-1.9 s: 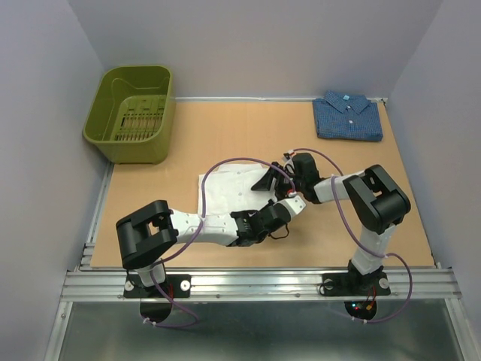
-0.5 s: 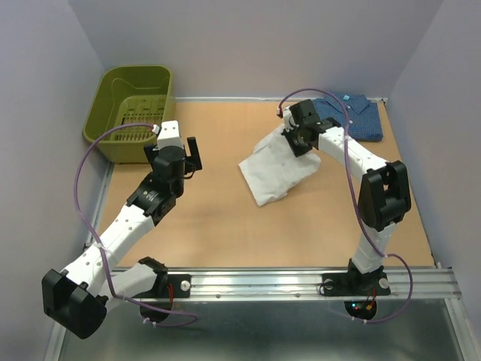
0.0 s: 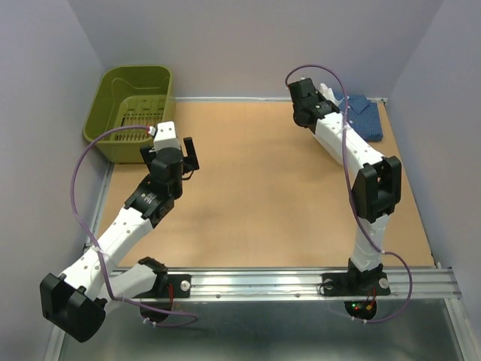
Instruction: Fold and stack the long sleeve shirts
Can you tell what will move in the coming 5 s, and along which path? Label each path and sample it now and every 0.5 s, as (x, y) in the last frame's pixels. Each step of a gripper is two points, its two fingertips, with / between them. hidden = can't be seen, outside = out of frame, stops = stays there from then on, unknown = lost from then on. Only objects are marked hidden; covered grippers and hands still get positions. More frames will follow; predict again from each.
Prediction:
white folded shirt: (331, 126) (310, 153) (315, 138) (319, 123) (331, 119) (299, 163) (275, 174) (270, 179) stops
robot's left gripper: (162, 155)/(188, 151) (160, 155)/(187, 150) (153, 154)/(180, 148) (153, 155)/(179, 148) (153, 155)/(179, 148) (152, 155)/(178, 148) (151, 155)/(177, 147) (155, 153)/(181, 146) (181, 148)/(203, 143) (241, 173)/(249, 171) (242, 190)/(242, 190)
robot's right gripper: (339, 113)/(339, 113) (295, 153)/(295, 153) (271, 173)/(271, 173) (326, 114)/(326, 114) (340, 107)/(340, 107) (288, 156)/(288, 156) (261, 188)/(261, 186) (234, 206)/(239, 193) (259, 178)/(265, 173) (275, 188)/(278, 187) (255, 204)/(258, 204)

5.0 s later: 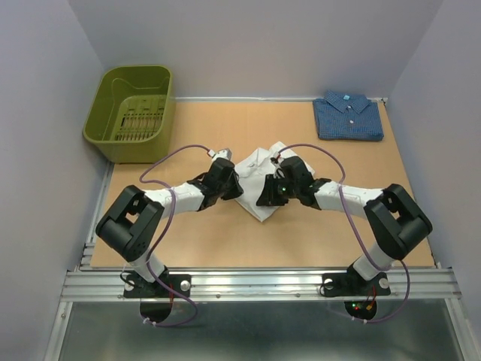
robot's left gripper: (242, 190)/(242, 190) (229, 193)/(229, 193) (230, 192)/(230, 192) (229, 190)/(231, 190) (246, 154)/(249, 153) (253, 183)/(254, 183) (251, 183)/(251, 183) (241, 176)/(249, 177) (223, 197)/(243, 196) (230, 205)/(244, 201) (245, 204)/(245, 204)
robot's right gripper: (255, 204)/(258, 204) (260, 211)/(263, 212) (298, 165)/(301, 167) (304, 164)/(307, 166) (266, 138)/(269, 139) (264, 166)/(267, 167) (269, 173)/(273, 173) (275, 162)/(280, 163) (289, 164)/(302, 170) (295, 188)/(308, 197) (292, 192)/(303, 204)

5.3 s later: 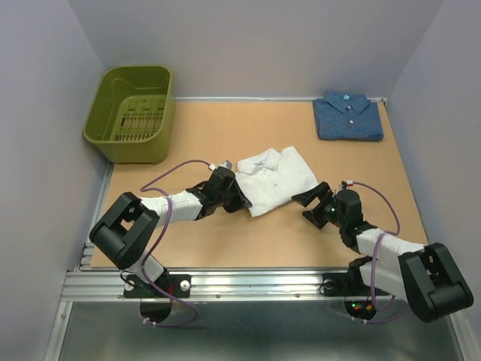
white folded shirt: (276, 181) (277, 181) (273, 178) (273, 179) (268, 165) (274, 141) (302, 124) (337, 112) (362, 107) (366, 113) (370, 112)
blue checked folded shirt: (347, 117) (347, 117) (347, 117) (347, 117) (347, 117) (347, 117) (354, 118) (363, 120) (369, 120) (365, 119) (363, 119)
robot's left gripper: (251, 204)/(251, 204) (257, 206)/(257, 206) (260, 206)/(260, 206) (258, 208)/(261, 206) (195, 155)/(212, 147) (169, 154)/(188, 147) (167, 155)/(186, 148) (168, 156)/(187, 149) stops
robot's right gripper: (291, 197)/(301, 212) (280, 184)/(285, 201) (277, 175)/(280, 189) (278, 186)/(278, 186) (280, 166)/(281, 166) (289, 141)/(289, 141) (309, 111)/(309, 112) (357, 104)/(358, 104) (374, 107)/(374, 108) (374, 118)/(376, 124) (377, 112)/(377, 112)

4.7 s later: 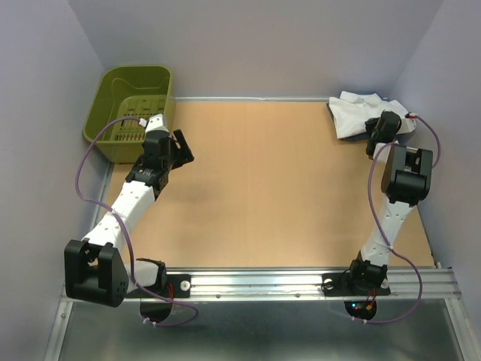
white folded shirt: (368, 115) (371, 113) (371, 115) (371, 116) (372, 117) (373, 118) (374, 118) (371, 117) (364, 115) (354, 116) (351, 117)
robot's right gripper: (373, 120)/(375, 123) (378, 111)/(382, 117) (383, 113)/(396, 130) (387, 96)/(402, 111) (379, 115)/(393, 130) (351, 99)/(371, 108) (337, 120)/(357, 127) (347, 112)/(366, 119) (326, 111)/(344, 118) (349, 95)/(366, 106) (369, 116)/(382, 129)

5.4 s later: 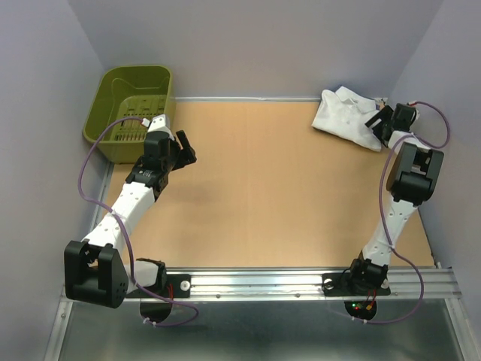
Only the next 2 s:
robot's left gripper: (175, 157)/(194, 151) (170, 150)/(190, 145) (116, 153)/(145, 143) (103, 186)/(130, 172) (103, 194)/(127, 180)
robot's right gripper: (369, 124)/(381, 137) (395, 95)/(413, 113) (425, 107)/(455, 125) (397, 154)/(426, 167) (382, 161)/(411, 173)

